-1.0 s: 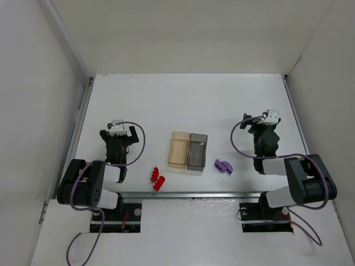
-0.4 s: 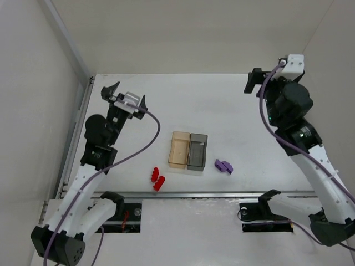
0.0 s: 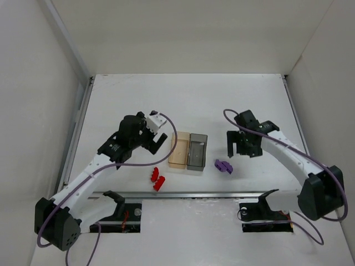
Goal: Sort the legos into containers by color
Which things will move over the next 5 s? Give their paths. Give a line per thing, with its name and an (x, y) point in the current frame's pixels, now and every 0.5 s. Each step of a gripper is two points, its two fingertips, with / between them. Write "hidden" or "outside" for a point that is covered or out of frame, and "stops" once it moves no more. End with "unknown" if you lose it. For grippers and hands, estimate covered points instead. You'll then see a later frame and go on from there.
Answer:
purple lego brick: (227, 167) (227, 167) (229, 166) (228, 160) (206, 150) (199, 151) (194, 150) stops
purple lego brick: (220, 166) (220, 166) (217, 162) (216, 159) (216, 158) (216, 158) (217, 158) (214, 154) (206, 145) (200, 155) (200, 155)
left gripper: (142, 114)/(165, 135) (133, 111)/(161, 130) (131, 110)/(160, 127) (133, 110)/(161, 128) (138, 112)/(164, 132) (142, 118)/(163, 139) (147, 133)/(162, 149) (152, 140)/(161, 159) (157, 146)/(158, 173) (164, 156)/(155, 185) (166, 159)/(156, 185)
right gripper: (230, 156)/(251, 156) (228, 162)/(244, 166) (221, 167)/(239, 166) (223, 161)/(235, 161) (204, 151)/(212, 150) (193, 146)/(210, 145) (211, 156)/(227, 156) (211, 155)/(223, 155) (203, 147)/(213, 147) (195, 147)/(211, 146) (195, 146)/(212, 144)

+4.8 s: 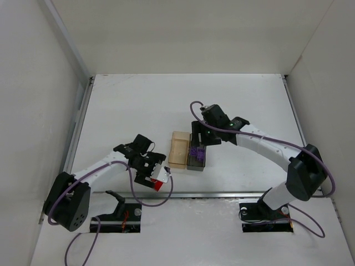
red lego brick: (155, 175) hidden hidden hidden (180, 148) stops
red lego brick: (159, 183) (159, 183) (159, 183) (159, 183) (159, 183) (159, 183) (158, 183) (155, 181) hidden (176, 158) (177, 158)
left gripper: (165, 157)/(155, 185) (166, 163)/(157, 183) (166, 153)/(160, 176) (174, 133)/(172, 158) (173, 120)/(176, 153) (172, 149)/(175, 176) (171, 161)/(175, 181) (169, 165)/(173, 179) (173, 145)/(178, 156) (181, 128)/(188, 147) (124, 105)/(149, 108)
right gripper: (195, 146)/(211, 144) (196, 146)/(213, 145) (198, 147)/(215, 146) (200, 146)/(217, 146) (204, 150)/(221, 149) (207, 146)/(225, 150) (209, 146)/(228, 151) (211, 146)/(230, 151) (204, 146)/(222, 149) (207, 135)/(226, 140) (227, 114)/(244, 121)

